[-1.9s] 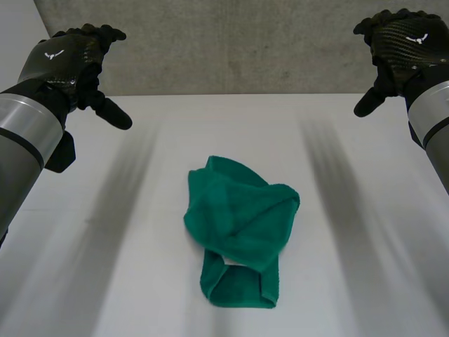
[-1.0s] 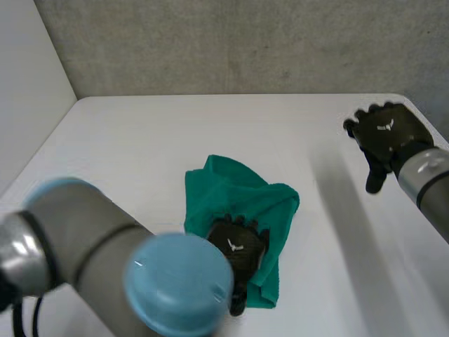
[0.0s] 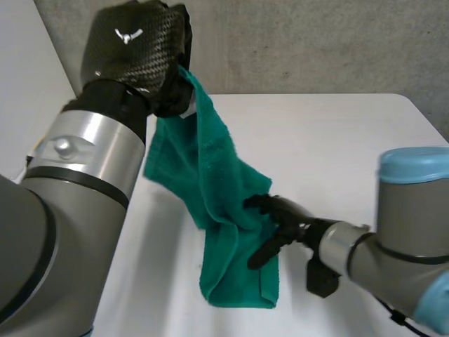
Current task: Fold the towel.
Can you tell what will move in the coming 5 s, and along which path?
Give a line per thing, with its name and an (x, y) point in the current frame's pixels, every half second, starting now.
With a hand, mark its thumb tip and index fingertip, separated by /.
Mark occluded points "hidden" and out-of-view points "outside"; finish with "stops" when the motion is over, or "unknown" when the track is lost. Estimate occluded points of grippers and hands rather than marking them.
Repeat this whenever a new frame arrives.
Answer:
green towel: (216, 193) (205, 176) (193, 158) (236, 185) (232, 143) (246, 157) (258, 177) (258, 177) (258, 176) (238, 148) (234, 131)
left robot hand: (184, 102)/(188, 79) (131, 90)/(131, 66) (79, 77)/(74, 53) (139, 130)/(141, 113) (131, 116)/(131, 100) (119, 122)/(118, 105) (118, 129)/(117, 110) (119, 128)/(119, 110) (118, 129)/(117, 110) (87, 123)/(86, 104) (88, 124)/(87, 107)
right robot hand: (250, 265)/(245, 204) (280, 213)/(270, 171) (309, 160)/(296, 138) (317, 138)/(299, 120) (319, 141)/(299, 124) (333, 177)/(320, 146) (347, 239)/(338, 199) (332, 237)/(323, 204) (323, 221)/(321, 206) (396, 161)/(380, 141) (389, 150)/(372, 130)

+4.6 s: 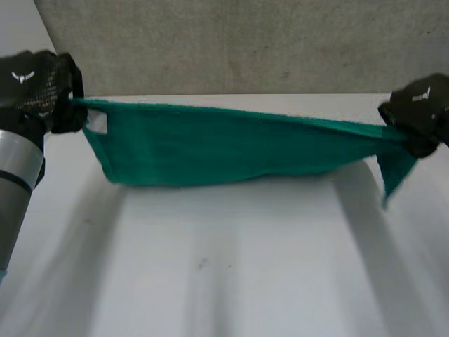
green towel: (234, 143) (235, 128) (236, 113) (252, 156) (251, 171) (242, 167) (250, 199) (249, 184) (251, 185) stops
left robot hand: (81, 121)/(80, 103) (89, 124)/(89, 108) (97, 127)/(97, 113) (90, 152)/(88, 137) (87, 160)/(85, 144) (63, 183)/(62, 167) (97, 198)/(97, 183) (126, 171)/(124, 154) (128, 182)/(129, 146) (130, 192)/(133, 138) (130, 202)/(134, 143)
right robot hand: (410, 150)/(392, 128) (384, 150)/(366, 131) (358, 151)/(341, 133) (351, 201)/(348, 173) (351, 222)/(351, 204) (406, 195)/(396, 178) (387, 188)/(369, 171) (356, 150)/(343, 133) (368, 144)/(358, 111) (379, 137)/(374, 88) (390, 187)/(384, 151)

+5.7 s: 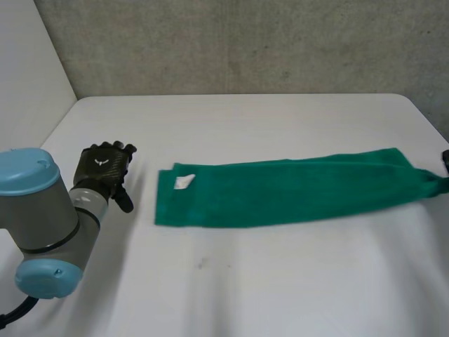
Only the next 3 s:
green towel: (290, 190) (269, 193) (248, 197) (229, 202) (219, 209) (215, 213) (215, 211)
left robot hand: (130, 209)/(135, 149) (138, 207)/(144, 146) (145, 206)/(153, 143) (158, 200)/(167, 136) (185, 195)/(194, 131) (189, 238)/(193, 178) (174, 189)/(183, 121)
right robot hand: (445, 190)/(446, 172) (377, 186)/(370, 165) (308, 182)/(293, 158) (251, 183)/(228, 150) (240, 206)/(215, 149) (253, 213)/(237, 164) (281, 168)/(267, 112)

